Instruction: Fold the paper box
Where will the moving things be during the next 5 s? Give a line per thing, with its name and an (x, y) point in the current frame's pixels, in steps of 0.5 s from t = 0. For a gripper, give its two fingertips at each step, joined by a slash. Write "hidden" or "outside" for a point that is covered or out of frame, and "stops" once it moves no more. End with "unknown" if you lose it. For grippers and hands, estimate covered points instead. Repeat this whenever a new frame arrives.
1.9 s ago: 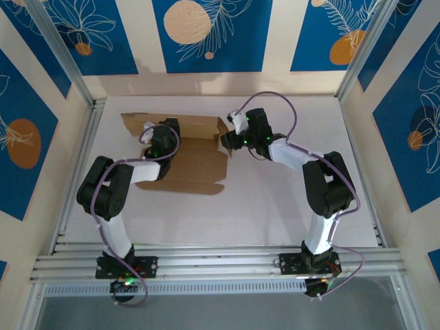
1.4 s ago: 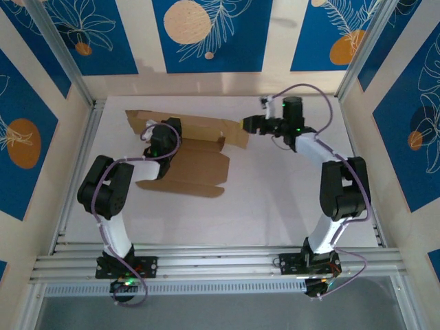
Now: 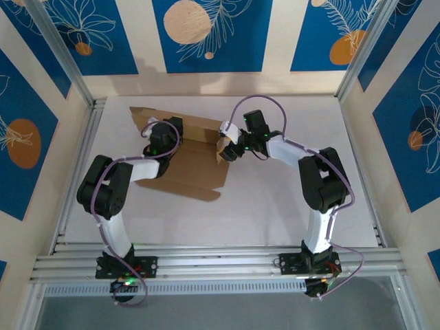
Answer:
brown cardboard box: (181, 151) (181, 150) (181, 148) (185, 147) (198, 158) (218, 172) (221, 173) (222, 170) (224, 168) (226, 170) (236, 170)
robot's left gripper: (182, 119)/(182, 119) (179, 119)/(179, 118) (179, 119)/(179, 119) (184, 126)/(184, 120) (164, 90)/(174, 81) (178, 98)/(190, 96) (209, 133)/(217, 130) (212, 130)/(218, 126) (213, 128)/(218, 122) (217, 132)/(222, 127) (222, 133)/(226, 128)
robot's right gripper: (220, 152)/(226, 139) (216, 142)/(224, 129) (216, 134)/(223, 126) (218, 133)/(224, 127) (234, 135)/(239, 130) (229, 133)/(231, 128) (231, 134)/(234, 130) (230, 128)/(233, 125) (231, 124)/(234, 122) (234, 135)/(238, 129) (236, 137)/(240, 132)

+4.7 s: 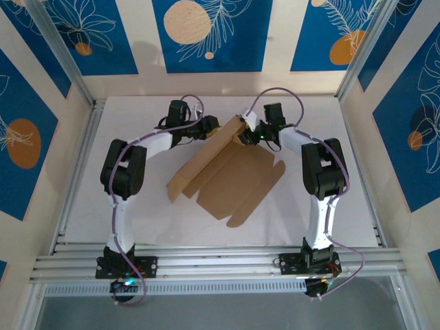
brown cardboard box: (226, 171) (242, 170) (251, 170) (253, 170) (240, 175) (224, 176) (224, 175) (224, 175) (225, 174) stops
robot's left gripper: (219, 130)/(223, 126) (225, 133)/(228, 129) (226, 133)/(229, 129) (215, 126)/(220, 123) (225, 134)/(230, 131) (220, 126)/(225, 124) (220, 125)/(225, 123) (226, 125)/(229, 122) (228, 125)/(231, 121) stops
robot's right gripper: (238, 136)/(242, 131) (236, 135)/(240, 130) (239, 135)/(244, 130) (255, 125)/(256, 124) (228, 158)/(228, 159) (219, 156)/(221, 157) (250, 144)/(259, 140) (248, 145)/(256, 137) (242, 140)/(247, 135) (244, 136)/(251, 130) (238, 131)/(243, 125)

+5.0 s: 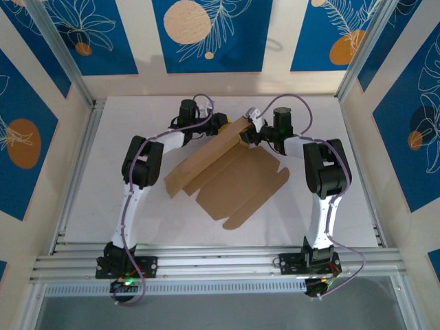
brown cardboard box: (226, 172) (226, 173) (235, 173) (235, 170) (227, 166) stops
robot's left gripper: (231, 125)/(233, 122) (232, 125)/(234, 122) (235, 128)/(237, 125) (236, 127)/(238, 123) (234, 123)/(235, 119) (235, 121)/(236, 117) (222, 117)/(224, 112) (196, 108)/(202, 105) (196, 155)/(202, 154) (188, 167)/(194, 165) (192, 169)/(198, 165)
robot's right gripper: (238, 131)/(243, 125) (240, 133)/(243, 128) (242, 135)/(244, 131) (241, 130)/(242, 129) (239, 126)/(240, 125) (239, 123)/(240, 122) (243, 126)/(254, 121) (256, 119)/(266, 116) (266, 110)/(268, 110) (241, 117)/(247, 116) (247, 121)/(260, 123)

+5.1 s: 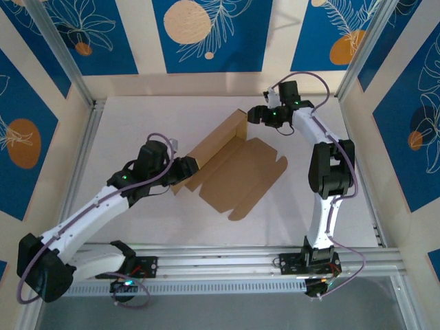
brown cardboard box: (228, 164) (228, 163) (227, 165) (224, 171) (220, 173) (221, 172) (218, 170) (215, 165) (214, 162) stops
robot's left gripper: (193, 170)/(199, 166) (196, 171)/(202, 168) (191, 164)/(198, 161) (184, 148)/(191, 144) (172, 135)/(184, 130) (177, 141)/(189, 136) (185, 145)/(193, 138) (196, 131)/(197, 129) (195, 138)/(199, 130) (171, 139)/(183, 133) (172, 148)/(183, 141)
robot's right gripper: (247, 119)/(260, 121) (238, 101)/(251, 103) (238, 117)/(251, 121) (247, 129)/(261, 136) (247, 134)/(264, 142) (246, 135)/(262, 142) (241, 135)/(257, 142) (244, 134)/(258, 141) (244, 134)/(258, 142) (249, 132)/(259, 142) (253, 133)/(261, 142)

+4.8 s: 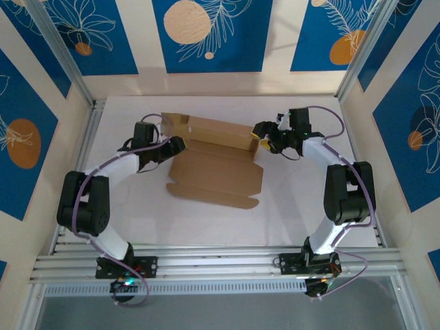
robot's left gripper: (172, 152)/(184, 145) (173, 146)/(183, 138) (180, 142)/(185, 136) (183, 138)/(185, 133) (189, 139)/(191, 135) (196, 142)/(199, 138) (194, 144)/(199, 139) (168, 122)/(177, 119) (144, 110)/(156, 107) (159, 124)/(167, 122) (165, 135)/(169, 130)
robot's right gripper: (253, 133)/(261, 142) (254, 133)/(262, 142) (253, 133)/(261, 142) (253, 133)/(261, 143) (254, 132)/(262, 141) (251, 132)/(260, 141) (250, 133)/(259, 140) (249, 131)/(259, 137) (244, 134)/(254, 139) stops

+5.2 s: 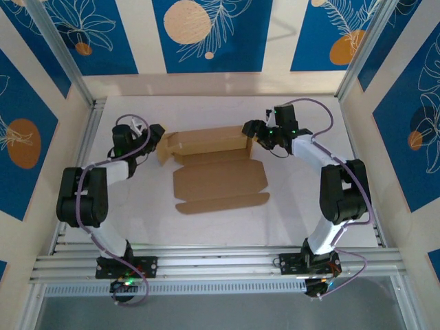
brown cardboard box: (217, 167) (213, 163) (214, 164) (215, 166) (217, 167) (220, 168) (221, 168) (223, 168) (229, 170) (231, 172) (231, 173)
robot's left gripper: (165, 133)/(167, 128) (177, 133)/(177, 128) (174, 131)/(176, 125) (153, 121)/(161, 117) (163, 158)/(173, 155) (169, 154)/(182, 154) (170, 151)/(184, 154) (168, 147)/(186, 153) (177, 148)/(192, 157) (183, 154)/(196, 164) (185, 158)/(198, 168)

